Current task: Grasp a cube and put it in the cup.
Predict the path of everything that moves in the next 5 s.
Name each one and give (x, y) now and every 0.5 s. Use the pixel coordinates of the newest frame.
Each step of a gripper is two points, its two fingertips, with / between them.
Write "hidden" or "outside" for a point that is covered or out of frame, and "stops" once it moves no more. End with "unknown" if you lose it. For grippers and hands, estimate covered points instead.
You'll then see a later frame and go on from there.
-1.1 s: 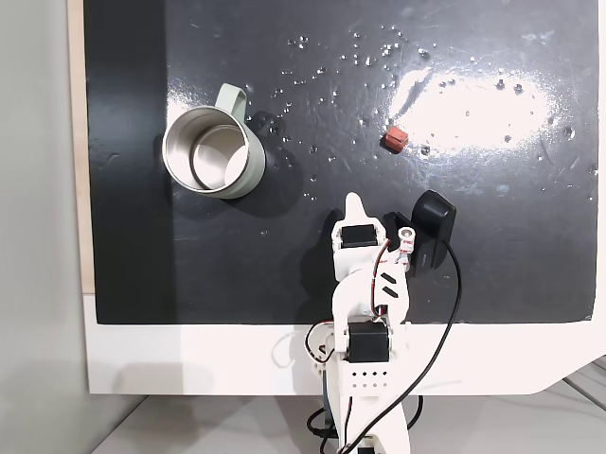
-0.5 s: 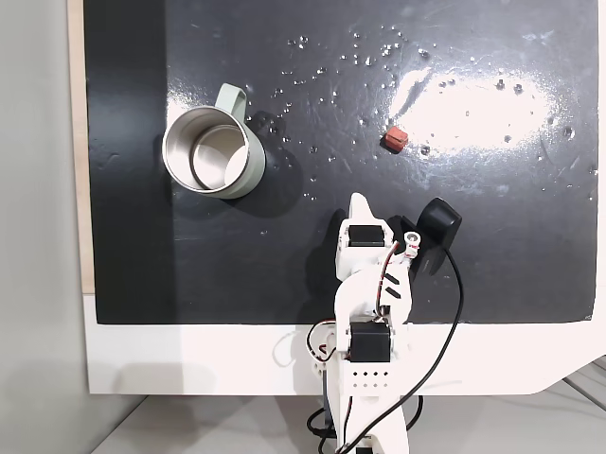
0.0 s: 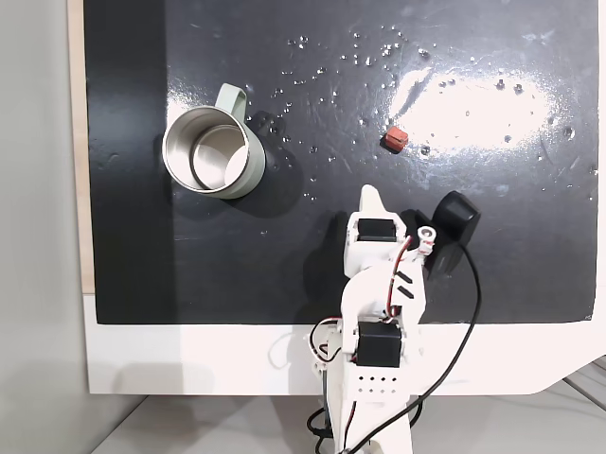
small red cube: (395, 139) (395, 139) (395, 139) hidden hidden hidden hidden hidden hidden (396, 106) hidden
white robot gripper: (367, 185)/(365, 189) (384, 163)/(379, 170) (401, 141)/(393, 151) (407, 135)/(391, 153) (412, 129)/(389, 155) (413, 123)/(387, 152) (406, 125)/(388, 148) (401, 129)/(389, 145) (403, 113)/(390, 129) (377, 97)/(365, 115) (262, 107)/(258, 127)

